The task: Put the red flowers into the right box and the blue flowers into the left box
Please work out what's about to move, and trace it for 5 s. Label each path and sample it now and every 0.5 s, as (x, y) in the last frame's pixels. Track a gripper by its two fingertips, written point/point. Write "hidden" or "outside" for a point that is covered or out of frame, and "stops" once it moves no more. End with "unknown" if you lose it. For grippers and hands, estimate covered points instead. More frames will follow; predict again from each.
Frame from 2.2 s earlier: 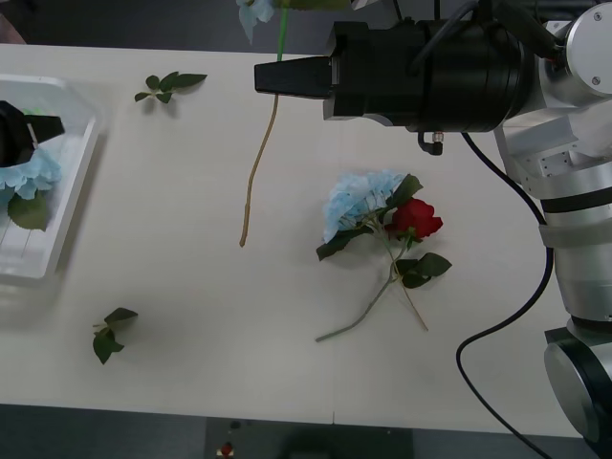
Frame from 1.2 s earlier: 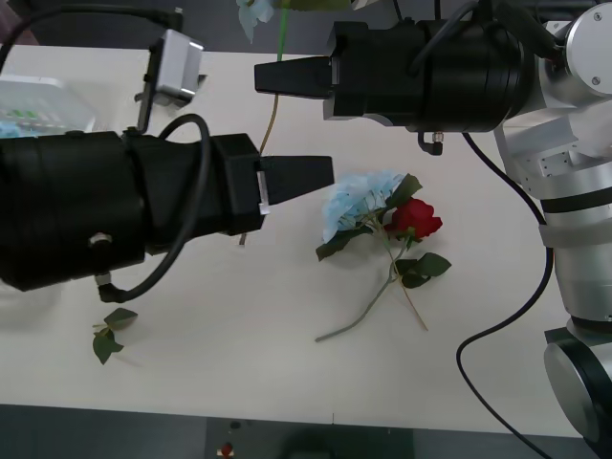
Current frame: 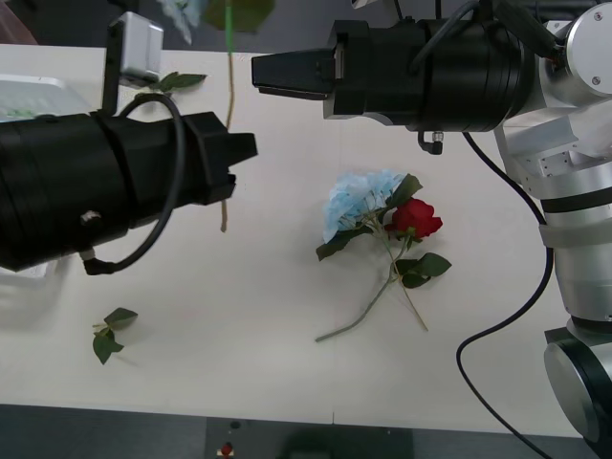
blue hydrangea with bent stem: (227, 63) (40, 148) hidden hidden (6, 182) stops
blue hydrangea with thin stem: (371, 228) (371, 228) (371, 228) (371, 228) (371, 228) (371, 228) (372, 229) (372, 230) (364, 229) (354, 207) (341, 139)
left gripper: (255, 144)/(250, 146) (56, 120)/(52, 123) outside outside outside outside outside (118, 179)/(114, 181) (183, 221)/(173, 214) (206, 266)/(170, 228) (209, 270)/(179, 224)
right gripper: (252, 71)/(260, 82) (249, 67)/(262, 85) (292, 95)/(310, 103) (339, 156)/(355, 160) (383, 222)/(395, 225) (388, 256)/(408, 252) (367, 267)/(402, 254) (356, 274)/(395, 258) (376, 264)/(383, 261) (365, 245)/(371, 244) (344, 185)/(347, 188)

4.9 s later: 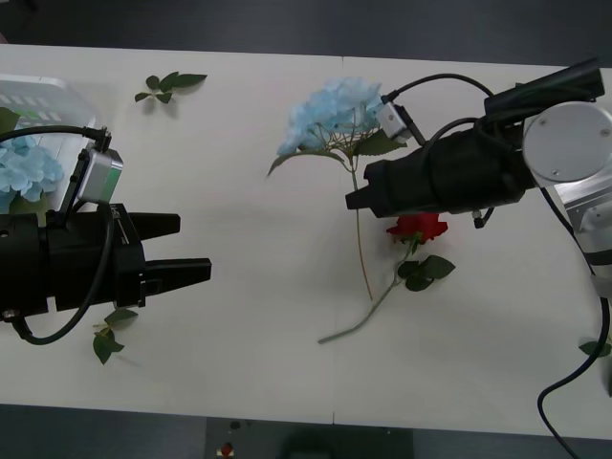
blue hydrangea with thin stem: (341, 157) (325, 84) (290, 49) (270, 40) (268, 39) (267, 39) (163, 58) (27, 84) hidden hidden hidden
left gripper: (209, 270)/(179, 224) (216, 251)/(186, 210) (251, 207)/(217, 178) (286, 180)/(251, 161) (282, 171)/(259, 160) (278, 161)/(267, 158) (167, 175)/(162, 176) (22, 199)/(18, 201) outside outside outside
right gripper: (347, 200)/(350, 203) (317, 126)/(320, 129) (274, 72)/(276, 76) (252, 55)/(258, 65) (249, 50)/(261, 69) (245, 44)/(264, 73) (241, 37)/(267, 77) (246, 40)/(282, 91) (298, 89)/(344, 137) (349, 137)/(406, 184) (374, 180)/(430, 218)

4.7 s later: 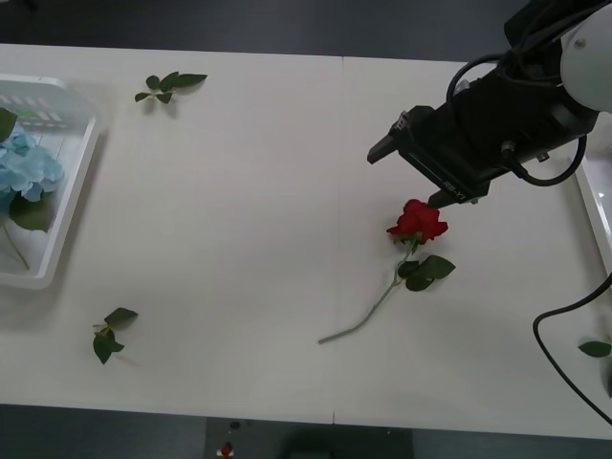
red rose: (404, 261) (404, 261) (404, 261) (405, 262) (405, 263) (412, 267) (500, 215) (602, 177) hidden hidden hidden
left gripper: outside outside outside (71, 199)/(60, 189) (173, 215)/(144, 173) (194, 230)/(169, 176) (204, 243)/(182, 187) (206, 236)/(186, 179) (209, 227)/(189, 170) stops
right gripper: (370, 157)/(431, 203) (377, 196)/(430, 228) (383, 235)/(428, 253) (391, 260)/(424, 268) (401, 263)/(416, 268) (406, 265)/(412, 267) (498, 217)/(504, 219) (604, 176)/(610, 178) outside outside outside

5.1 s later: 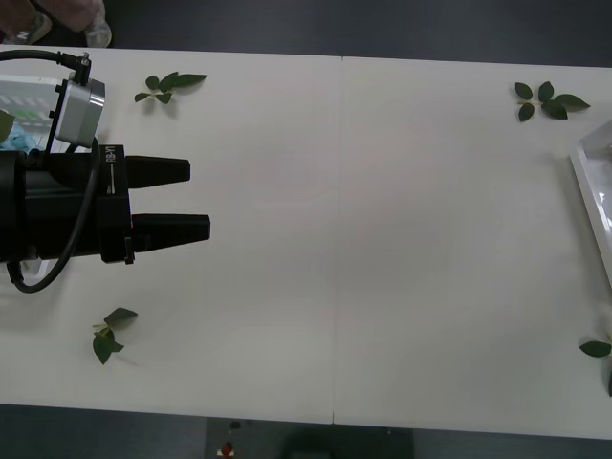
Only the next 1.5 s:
right gripper: outside outside (607, 180)/(610, 246) (561, 165)/(567, 236)

